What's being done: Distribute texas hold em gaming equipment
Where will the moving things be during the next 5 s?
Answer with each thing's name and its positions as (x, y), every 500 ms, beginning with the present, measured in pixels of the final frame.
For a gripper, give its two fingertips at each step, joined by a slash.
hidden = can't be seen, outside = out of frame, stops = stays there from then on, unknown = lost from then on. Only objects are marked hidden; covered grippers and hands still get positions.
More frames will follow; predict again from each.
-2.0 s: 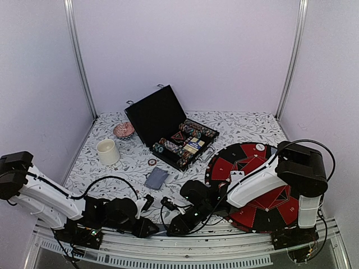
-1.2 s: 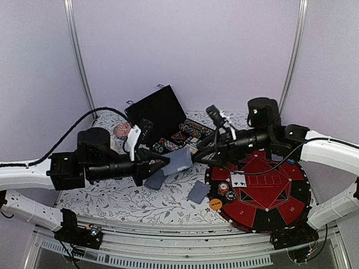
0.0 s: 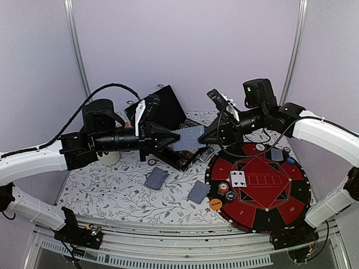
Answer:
queen playing card: (188, 138) (235, 138) (242, 155) (249, 171) (252, 179) stops
blue-backed card deck: (156, 178) (156, 178) (156, 178) (156, 178) (156, 178) (156, 178) (156, 178) (157, 177) (159, 175) (162, 172) (164, 171)
red face playing card: (156, 178) (156, 178) (156, 178) (156, 178) (156, 178) (156, 178) (156, 178) (157, 177) (159, 174) (162, 171) (164, 170)
robot's left gripper: (179, 135)/(179, 136) (153, 135)/(167, 140) (149, 139)/(164, 145) (147, 139)/(161, 146) (146, 139)/(161, 146) (145, 144)/(160, 151) (147, 163)/(164, 171) (148, 174)/(165, 184) (148, 175)/(165, 187) (149, 175)/(161, 183) (152, 174)/(165, 185)
robot's right gripper: (199, 141)/(198, 141) (238, 140)/(238, 139) (262, 168)/(262, 168) (254, 184)/(254, 184) (256, 183)/(256, 183) (255, 185)/(255, 180) (255, 185)/(256, 162) (252, 172)/(257, 148) (253, 172)/(257, 149) (252, 172)/(257, 148) (251, 166)/(257, 143)

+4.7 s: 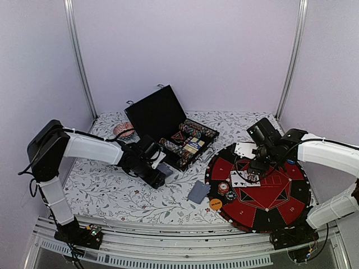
blue-backed card deck: (163, 171) (166, 172) (169, 172) (169, 171) (168, 165) (168, 164) (168, 163) (168, 164) (171, 164) stops
red face playing card: (163, 170) (166, 171) (169, 171) (169, 169) (168, 164) (168, 163) (168, 162) (168, 163) (171, 163) stops
robot's left gripper: (151, 175)/(164, 184) (153, 172)/(166, 185) (161, 175)/(167, 183) (160, 175)/(166, 184) (159, 168)/(164, 177) (159, 165)/(164, 174) (159, 164)/(164, 173) (159, 156)/(168, 177) (165, 161)/(170, 175) stops
robot's right gripper: (251, 168)/(257, 144) (250, 166)/(256, 143) (249, 164)/(255, 140) (235, 116)/(254, 100) (190, 140)/(200, 139) (172, 155)/(177, 159) (169, 162)/(170, 164) (169, 164)/(169, 165) (170, 162)/(170, 163) (171, 159)/(172, 160) (174, 159)/(176, 160)

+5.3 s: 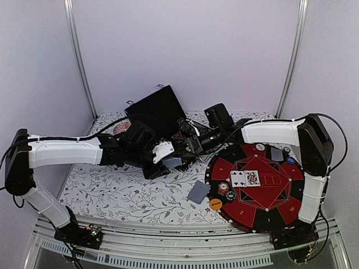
blue-backed card deck: (171, 162) (170, 162) (169, 162) (168, 162) (168, 161) (168, 160) (167, 160) (167, 161) (167, 161) (167, 160) (170, 150)
red face playing card: (172, 161) (178, 154) (184, 147) (209, 128) hidden hidden hidden hidden (265, 178) stops
blue-backed playing card: hidden hidden (169, 161) (168, 161) (168, 160) (168, 159) (167, 159) (167, 159) (167, 160) (167, 158) (170, 149)
robot's left gripper: (165, 162)/(169, 173) (165, 162)/(169, 173) (165, 163)/(169, 173) (163, 162)/(168, 173) (163, 161)/(168, 172) (163, 161)/(168, 172) (163, 162)/(167, 173) (163, 162)/(167, 173) (162, 162)/(167, 173) (162, 161)/(166, 173) (166, 149)/(171, 160)
robot's right gripper: (175, 155)/(177, 156) (178, 156)/(178, 156) (185, 151)/(186, 151) (230, 123)/(231, 123) (268, 155)/(269, 155) (266, 173)/(266, 173) (267, 180)/(267, 179) (266, 182)/(266, 182) (268, 187)/(268, 180) (250, 143)/(264, 123) (203, 129)/(212, 125)

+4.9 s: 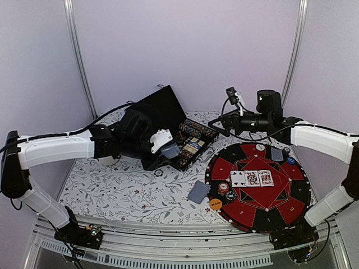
blue-backed playing card: (169, 150) (174, 146) (174, 148) (173, 148) (174, 148) (175, 147) (179, 143) (190, 131) (231, 133) (277, 156) (281, 171)
robot's left gripper: (165, 152)/(170, 163) (171, 147)/(175, 158) (171, 149)/(175, 160) stops
robot's right gripper: (208, 125)/(218, 119) (178, 139)/(184, 136) (172, 143)/(179, 140) (174, 145)/(180, 143) (177, 145)/(183, 142) (179, 144)/(182, 142) (183, 143)/(183, 142) (191, 136)/(191, 136) (230, 121)/(230, 121) (285, 162)/(285, 163) (287, 174)/(287, 175)

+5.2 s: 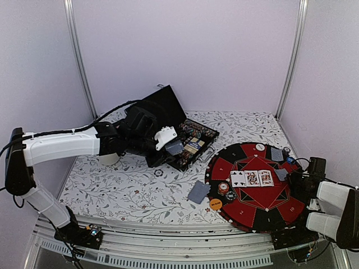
blue-backed playing card: (174, 147) (174, 147) (174, 147) (174, 147) (174, 148) (175, 150) (173, 151) (174, 151) (180, 142) (188, 133) (199, 125)
robot's right gripper: (286, 178)/(286, 178) (282, 181)/(283, 182) (283, 175)/(284, 183) (285, 164)/(289, 184) (246, 128)/(258, 133) (182, 143)/(188, 140) (172, 147)/(177, 143) (177, 149)/(181, 145) (180, 147)/(182, 145) (184, 145)/(184, 145) (209, 121)/(209, 121)

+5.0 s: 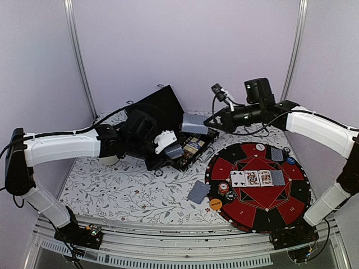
blue-backed card deck: (173, 151) (174, 151) (174, 151) (174, 151) (174, 151) (161, 161) (143, 175) (141, 183) (141, 188) stops
blue-backed playing card: (195, 124) (282, 143) (293, 169) (292, 173) stops
robot's left gripper: (169, 154)/(173, 163) (169, 154)/(173, 164) (169, 154)/(173, 164) (169, 154)/(173, 164) (169, 154)/(173, 164) (164, 164)/(169, 173) (140, 185)/(148, 189) (134, 183)/(152, 190) (115, 124)/(137, 128) (66, 147)/(86, 142) (79, 142)/(99, 142)
robot's right gripper: (205, 124)/(205, 124) (287, 147)/(287, 147) (297, 173)/(297, 173) (294, 178)/(294, 178) (297, 170)/(300, 181) (313, 139)/(323, 156) (296, 128)/(310, 138) (292, 128)/(307, 137) (293, 114)/(309, 120) (282, 142)/(297, 145) (270, 141)/(286, 139)

